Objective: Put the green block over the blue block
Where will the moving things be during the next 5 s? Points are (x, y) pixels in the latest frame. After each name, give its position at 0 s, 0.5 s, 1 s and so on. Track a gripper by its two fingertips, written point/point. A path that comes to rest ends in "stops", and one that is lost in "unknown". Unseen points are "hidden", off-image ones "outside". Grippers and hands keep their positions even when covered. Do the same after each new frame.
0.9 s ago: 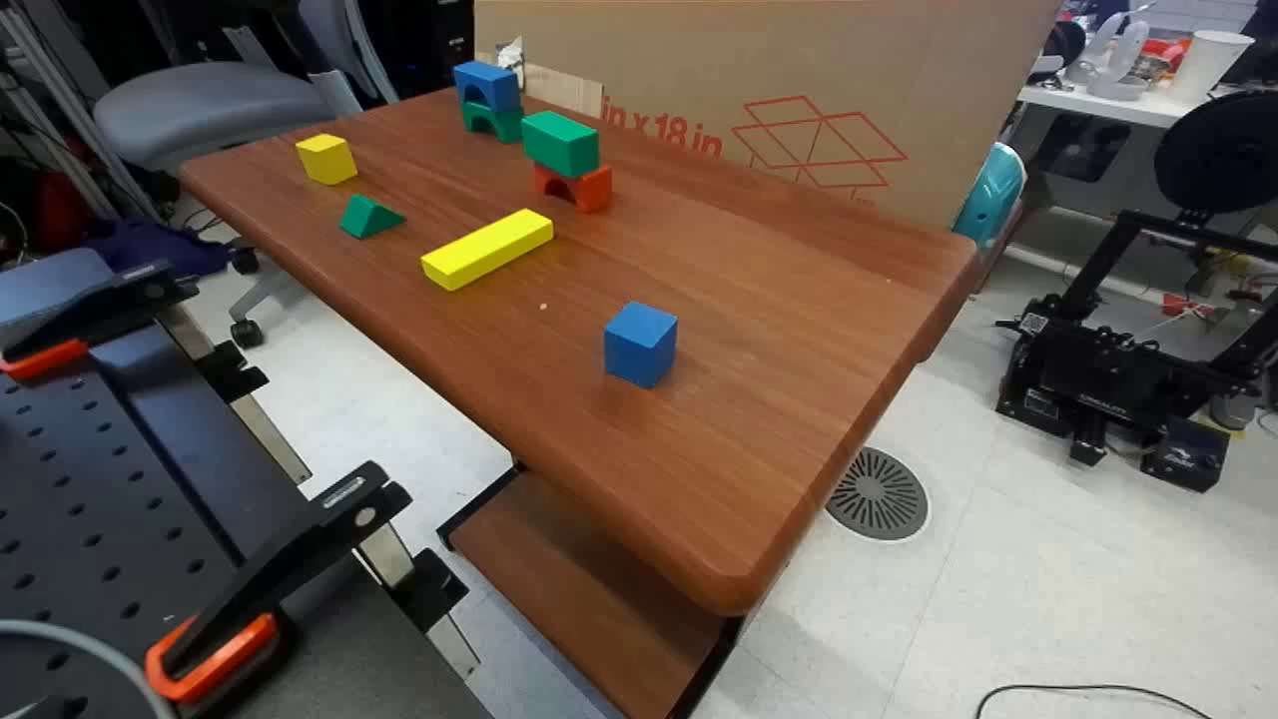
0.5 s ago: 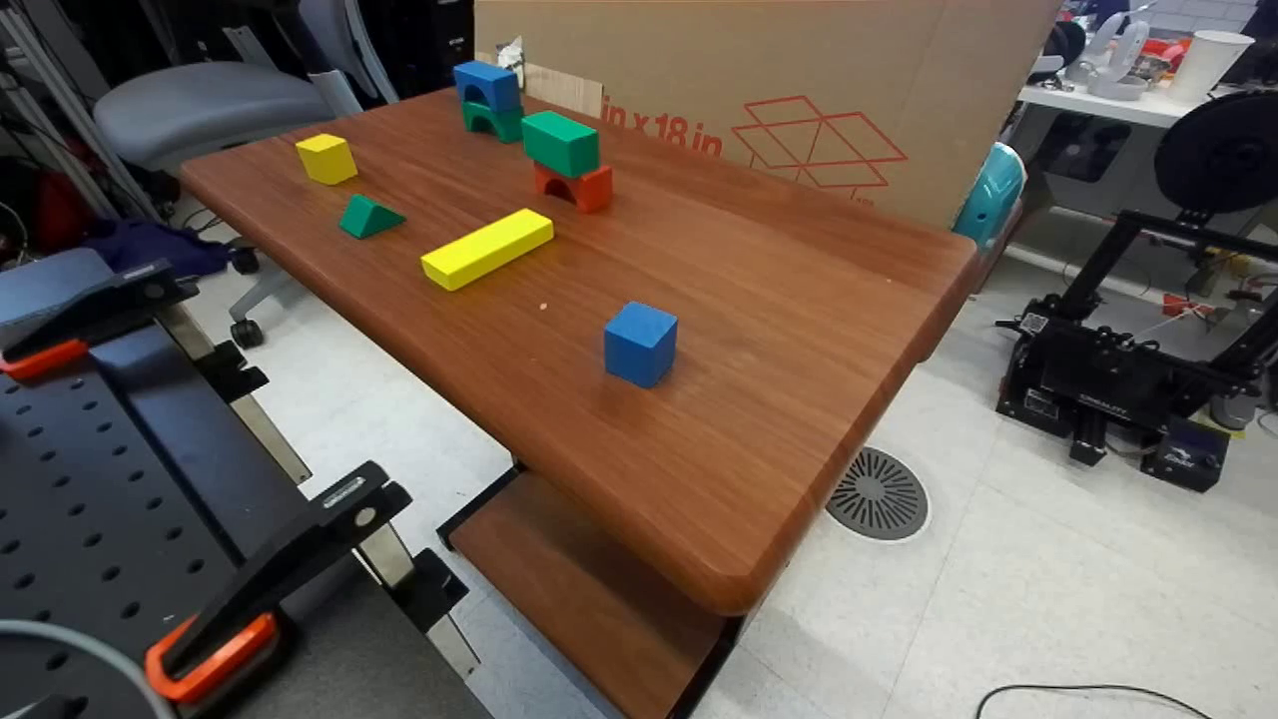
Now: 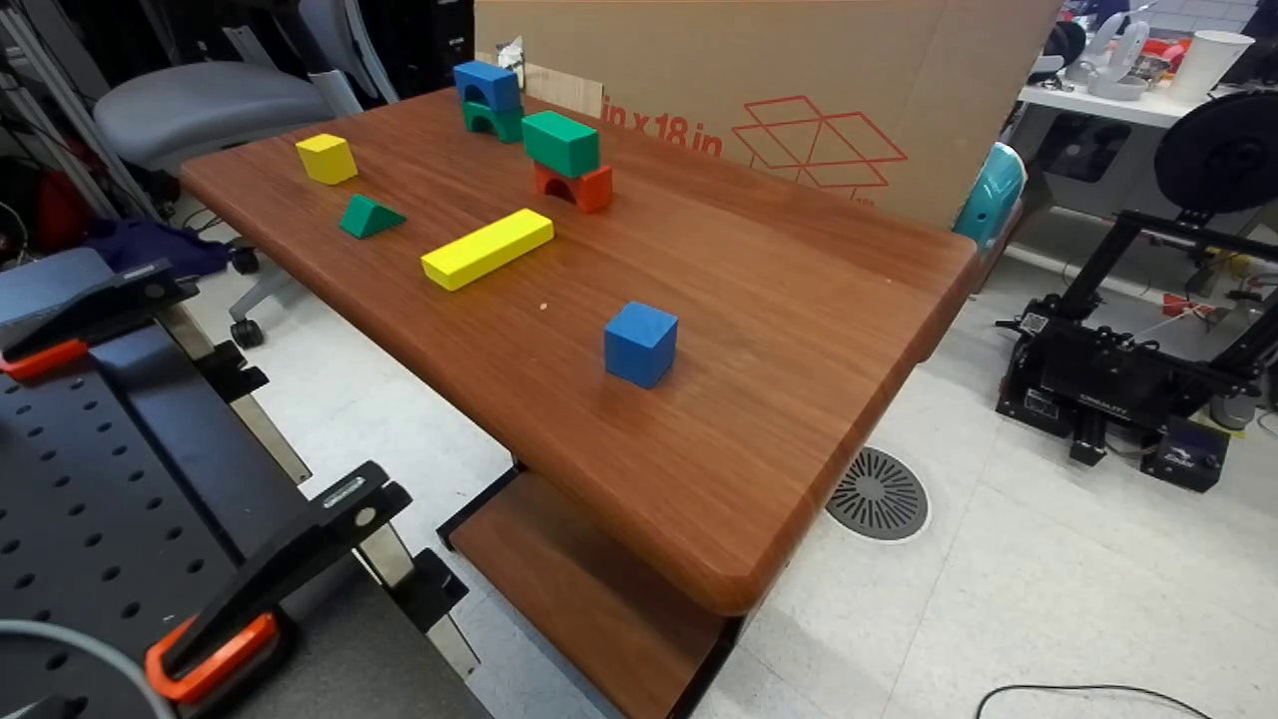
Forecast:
green rectangular block: (559, 144) (559, 144) (559, 144) (559, 144) (559, 144) (559, 144) (559, 144) (559, 144) (557, 144) (557, 140) (526, 58)
black robot gripper: outside outside outside outside outside (480, 29)/(561, 55) (493, 62)/(573, 88) (507, 94)/(584, 122) (523, 113)/(589, 143) (534, 114)/(589, 142) (502, 35)/(556, 58)

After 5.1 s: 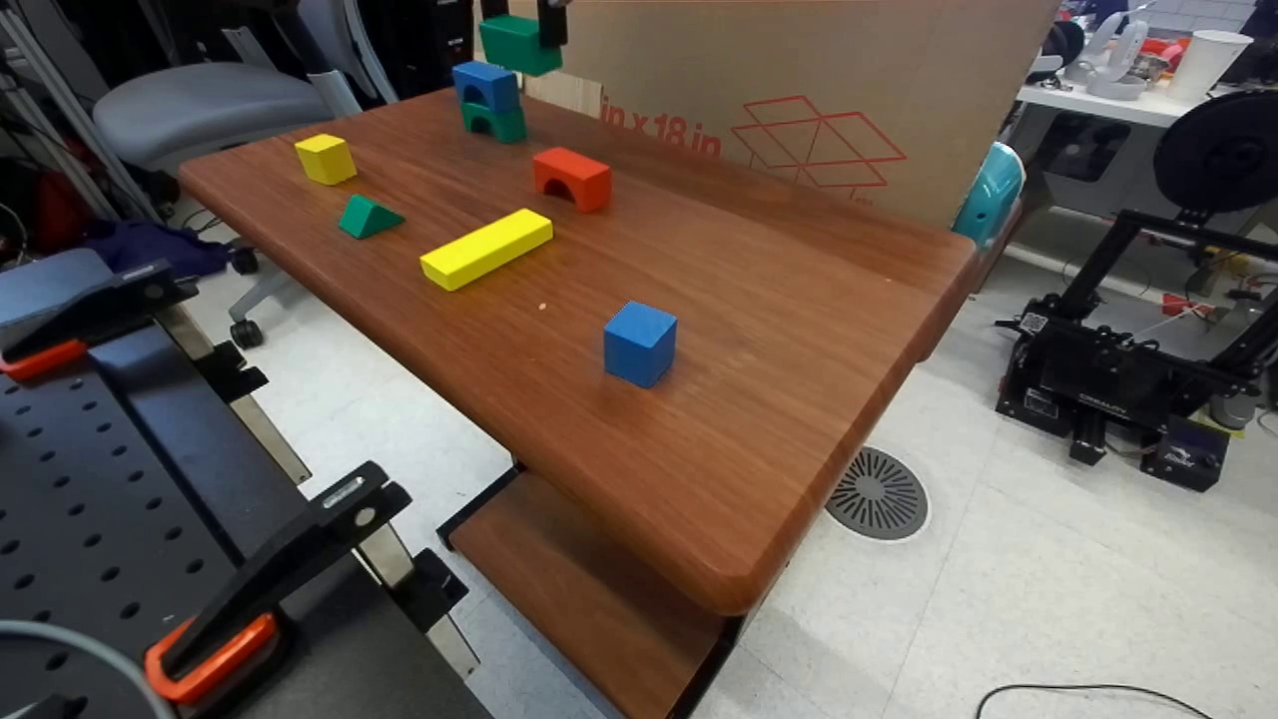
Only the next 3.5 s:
green rectangular block: (521, 46) (497, 13) (481, 8) (476, 22) (477, 39) (478, 46) stops
black robot gripper: (497, 24)/(551, 46) outside (453, 0)/(501, 12) (454, 8)/(502, 22) (456, 22)/(503, 39) outside outside outside

